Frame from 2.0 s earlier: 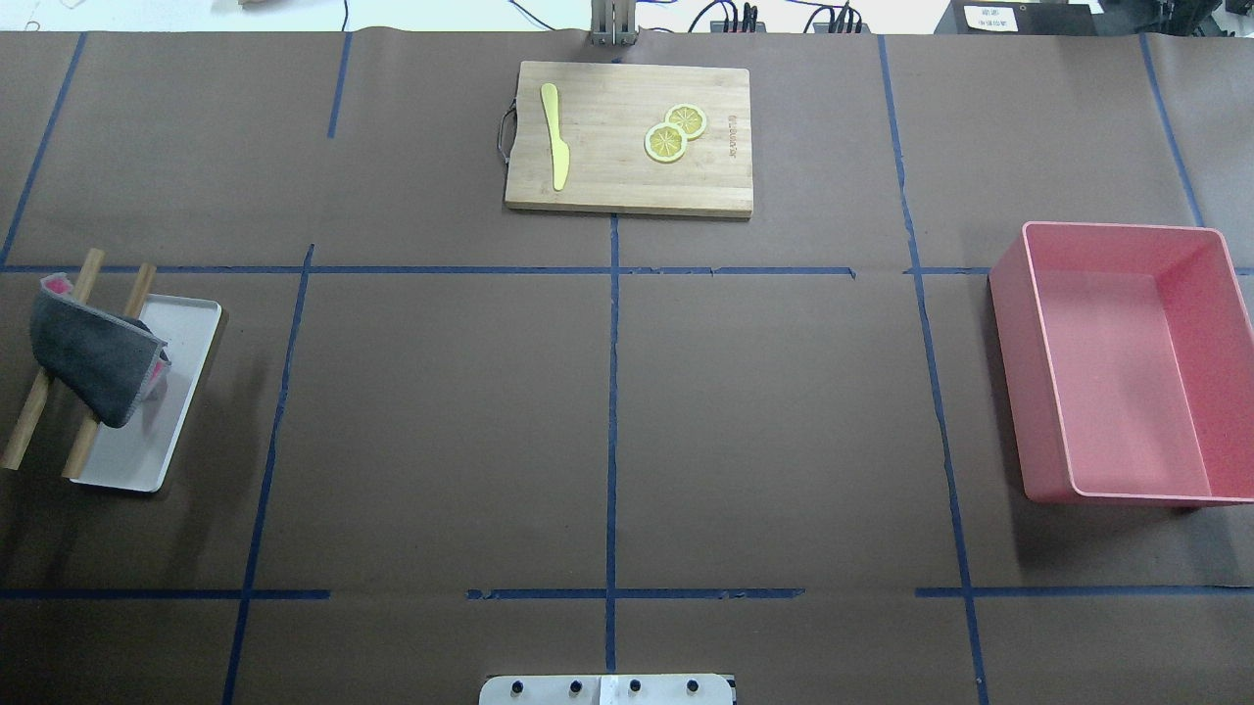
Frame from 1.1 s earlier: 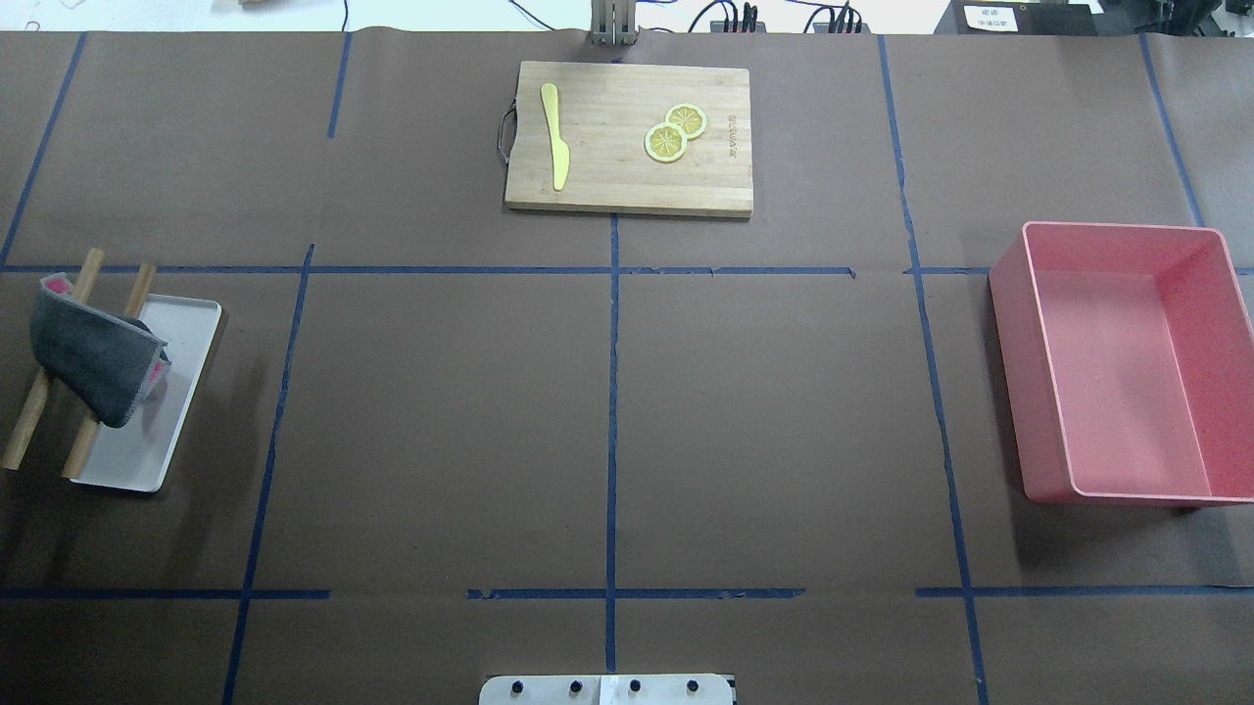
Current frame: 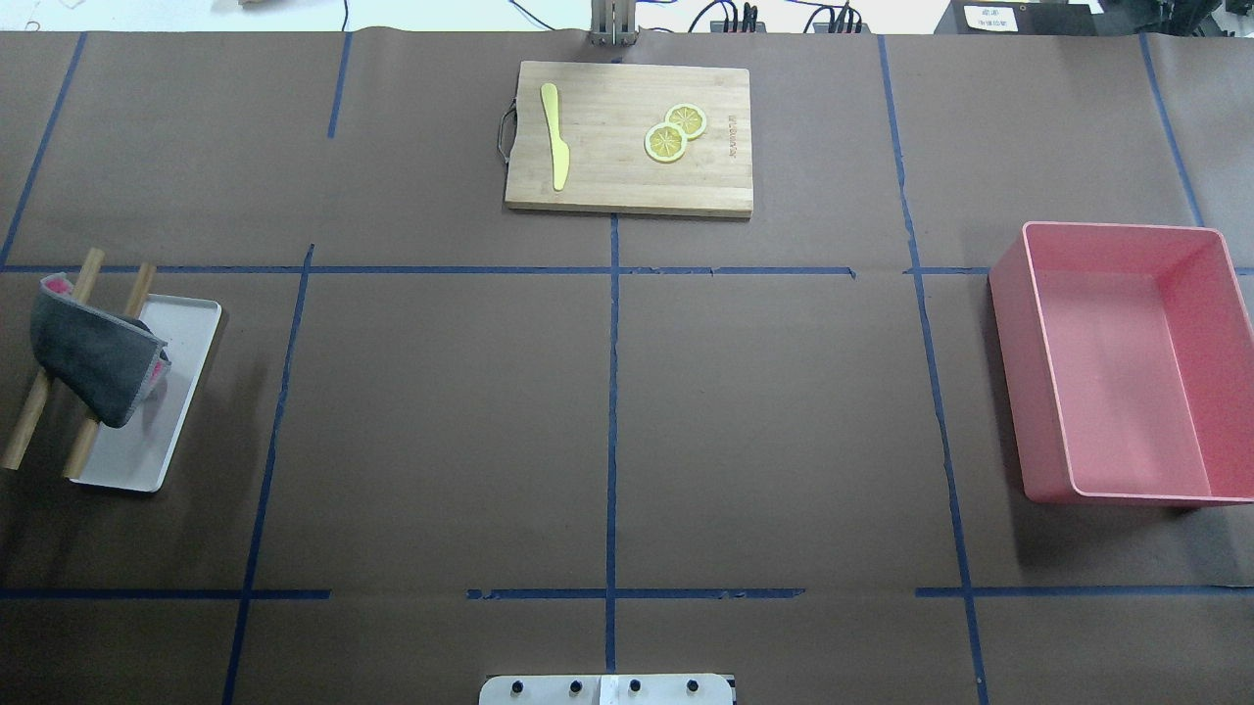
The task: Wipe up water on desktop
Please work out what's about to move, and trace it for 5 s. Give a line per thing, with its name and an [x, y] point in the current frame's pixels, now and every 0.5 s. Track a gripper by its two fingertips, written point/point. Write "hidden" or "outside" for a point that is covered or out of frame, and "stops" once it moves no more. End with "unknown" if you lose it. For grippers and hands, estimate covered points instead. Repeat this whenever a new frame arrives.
gray cloth: [98, 352] [98, 352] [98, 352] [98, 352] [101, 348] [105, 344] [119, 330] [203, 280] [325, 268] [439, 277] [517, 294]
robot's left gripper: outside outside/[30, 277] outside/[67, 309] [28, 312]/[63, 316] [47, 313]/[50, 314] [48, 310]/[50, 310] [80, 281]/[81, 280] [151, 233]/[152, 232] [282, 220]/[283, 219] [402, 227]/[403, 225] [494, 249]/[495, 248]
robot's right gripper: outside outside outside outside outside outside outside [1232, 288]/outside [1097, 280]/[1135, 228] [901, 302]/[938, 244] [743, 349]/[784, 287]

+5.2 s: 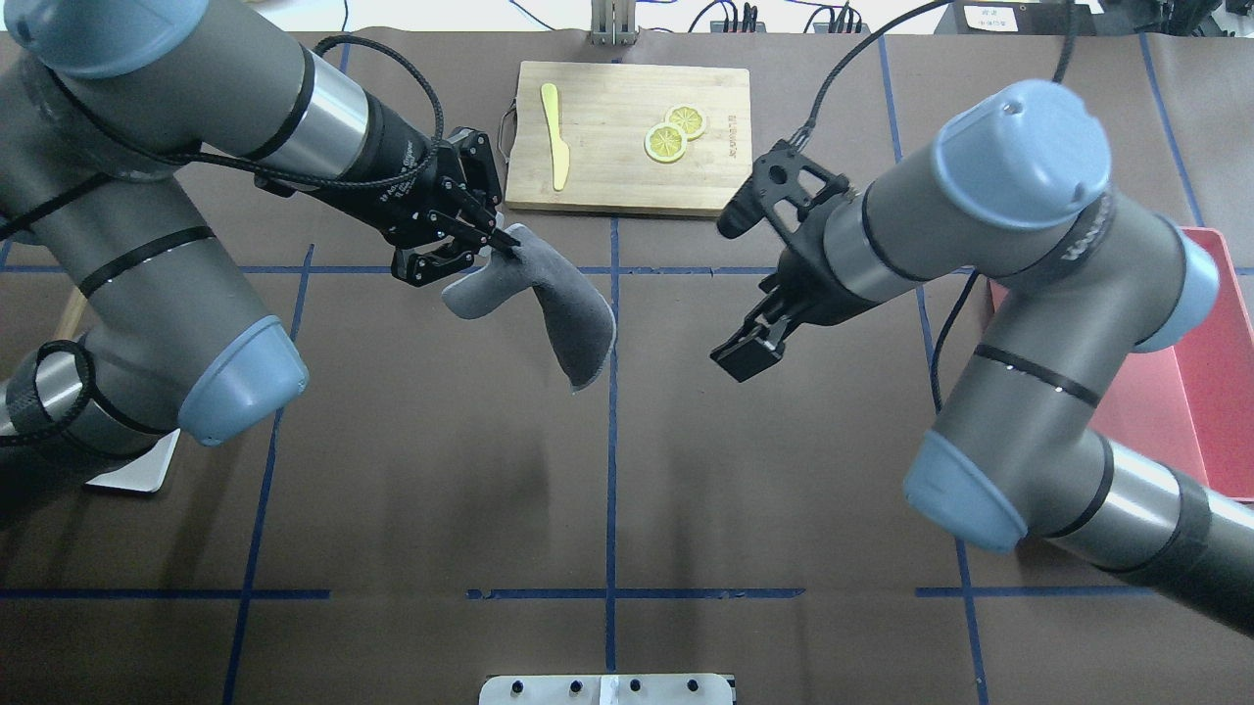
gray cloth: [543, 302] [588, 317] [599, 326] [605, 334] [605, 336] [604, 338] [614, 339] [639, 340] [680, 341] [742, 342] [769, 344]
robot's left gripper: [523, 252]/[523, 250] [560, 265]/[561, 264] [579, 297]/[580, 295] [585, 307]/[586, 305] [585, 308]/[586, 306] [583, 309]/[584, 307] [560, 321]/[570, 301] [506, 348]/[553, 269] [417, 353]/[480, 290] [265, 344]/[339, 324] [27, 321]/[104, 336]
robot's right gripper: [691, 368]/[735, 301] [614, 402]/[660, 329] [606, 403]/[653, 331] [608, 399]/[654, 331] [614, 372]/[630, 354] [624, 358]/[627, 355] [631, 353]/[634, 350] [644, 349]/[647, 346] [695, 350]/[698, 347] [759, 342]/[762, 340] [790, 350]/[793, 348]

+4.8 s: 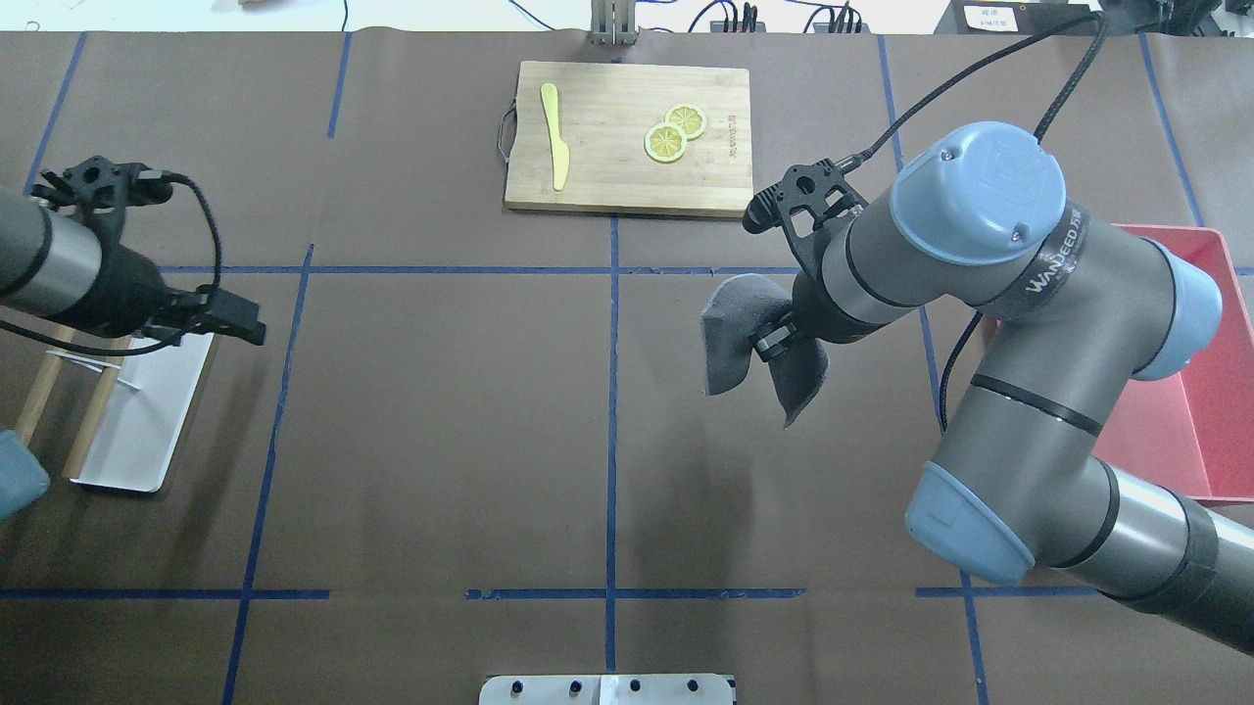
gray cloth: [762, 343] [777, 346] [792, 350] [857, 380] [878, 411] [800, 416] [661, 415] [641, 413] [735, 409] [829, 405] [821, 394]
robot's left gripper: [149, 335]/[226, 339] outside outside outside stops
robot's right gripper: [777, 344]/[780, 342] [800, 354]/[804, 352] [810, 355]/[814, 355] [869, 385]/[873, 384] [917, 426]/[921, 426] [794, 414]/[797, 414] [627, 408]/[631, 409] [623, 408]/[627, 409] [789, 410]/[793, 409] [921, 411]/[925, 410] [851, 410]/[855, 410]

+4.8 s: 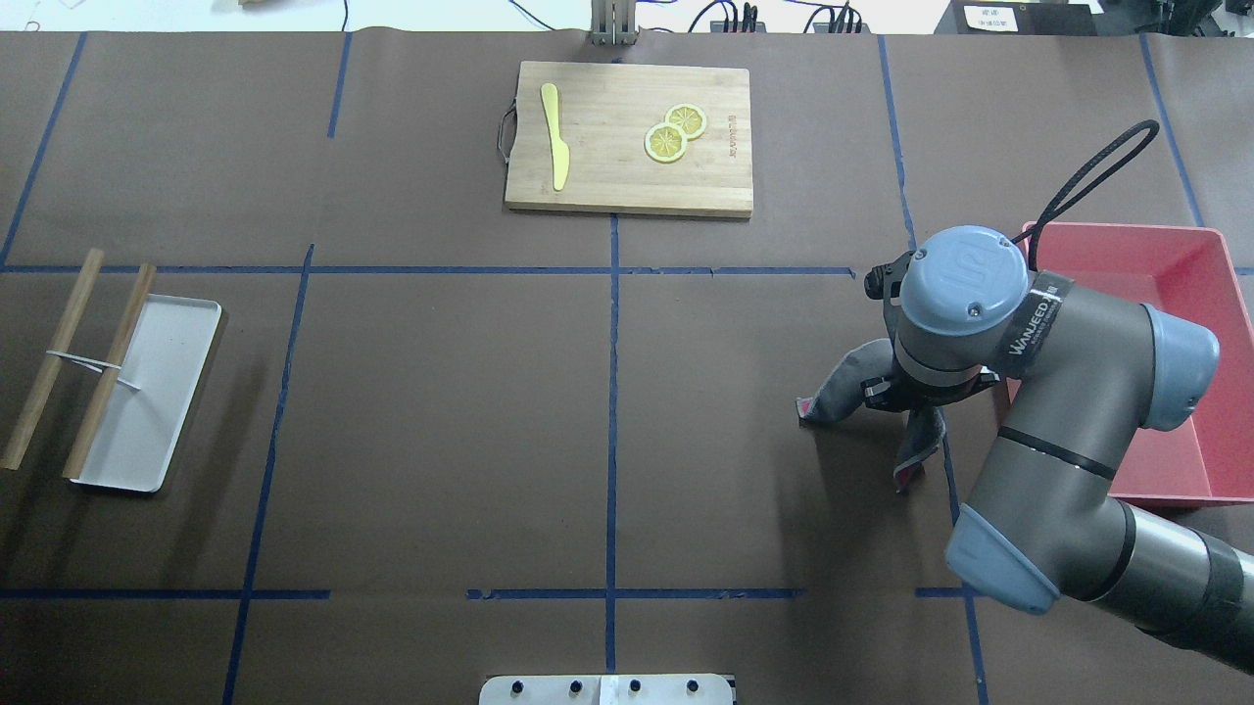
gray cloth: [880, 403] [751, 383] [628, 363] [697, 324] [875, 283] [952, 320] [1029, 357] [1106, 395] stops
robot's right gripper: [901, 409]/[905, 409] [763, 402]/[767, 402] [652, 374]/[656, 374] [711, 342]/[715, 343] [910, 290]/[915, 290] [1146, 287]/[1150, 286] [1238, 309]/[1249, 306] [1231, 318]/outside outside outside outside

